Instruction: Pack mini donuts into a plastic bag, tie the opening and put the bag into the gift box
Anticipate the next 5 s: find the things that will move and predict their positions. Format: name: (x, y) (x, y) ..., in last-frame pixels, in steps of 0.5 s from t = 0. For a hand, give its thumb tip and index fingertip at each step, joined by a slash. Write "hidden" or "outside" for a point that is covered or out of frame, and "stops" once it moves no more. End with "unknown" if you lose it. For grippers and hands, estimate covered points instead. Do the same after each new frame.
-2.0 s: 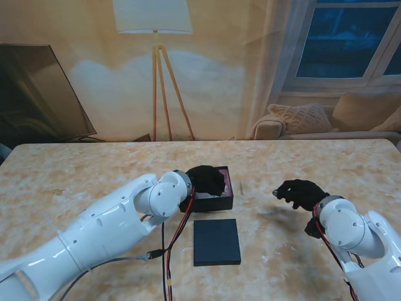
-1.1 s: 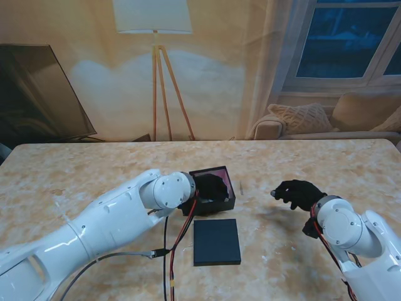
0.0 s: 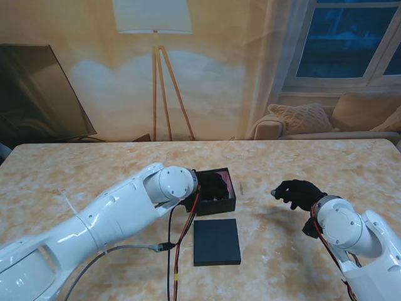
left hand: (219, 200)/(226, 196) (218, 203)/(227, 201) (223, 185)/(229, 183) (208, 196)/(212, 190) (192, 207)/(195, 197) (180, 219)/(182, 204) (180, 231)/(184, 212) (182, 236)/(187, 216) (182, 239)/(187, 221) (182, 243)/(189, 225) (183, 245)/(190, 227)
right hand: (272, 193)/(276, 198) (272, 193)/(276, 198) (266, 194)/(270, 199) (259, 204)/(261, 203) (253, 214)/(251, 206) (247, 226)/(243, 213) (248, 238)/(241, 226) (247, 241)/(240, 229) stops

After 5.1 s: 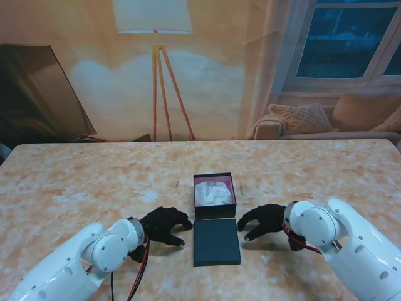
left hand: (183, 245)/(190, 228) (184, 246)/(192, 230) (184, 246)/(192, 231) (184, 246)/(192, 231) (184, 246)/(192, 230) (184, 248)/(192, 232) (185, 249)/(193, 234) (187, 248)/(193, 234) (188, 244)/(193, 230) (190, 238)/(193, 226) (190, 235)/(193, 223)
right hand: (246, 239)/(239, 230) (244, 238)/(239, 228) (243, 238)/(238, 228) (243, 239)/(238, 230) (243, 239)/(237, 230) (244, 240)/(238, 231) (245, 241)/(239, 232) (246, 239)/(239, 232) (246, 234)/(239, 231) (246, 231)/(240, 227) (247, 227)/(241, 224)

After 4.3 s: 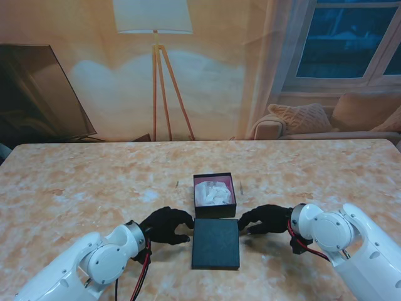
black square box lid: (216, 243) (217, 240) (218, 237) (219, 232) (218, 219) (218, 205) (217, 195) (217, 190) stops
left hand: (189, 240)/(192, 227) (190, 236)/(193, 224) (191, 233)/(193, 222) (192, 227)/(194, 216) (194, 213)/(194, 204) (194, 199)/(194, 190) (194, 187)/(194, 180) (194, 183)/(194, 177) stops
right hand: (246, 232)/(239, 229) (247, 228)/(240, 225) (247, 224)/(241, 221) (247, 218)/(242, 215) (247, 205)/(242, 203) (246, 193)/(241, 191) (244, 181)/(240, 180) (242, 176)/(239, 175) stops

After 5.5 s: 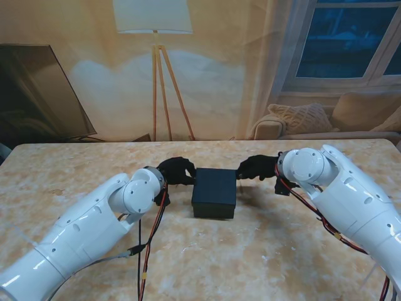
robot's right hand: (240, 178) (240, 178) (240, 180) (239, 180) (238, 178) (237, 178) (236, 179) (236, 182) (236, 185) (238, 179) (241, 179)

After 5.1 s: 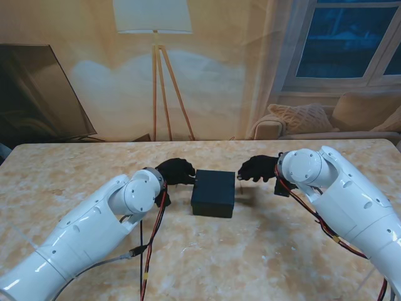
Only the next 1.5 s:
left hand: (194, 181)/(194, 174) (187, 177)/(185, 170) (180, 184)/(179, 174) (182, 195)/(181, 183)
right hand: (238, 177)/(239, 178) (250, 172)/(252, 174) (253, 187)/(254, 186) (249, 198)/(249, 195)

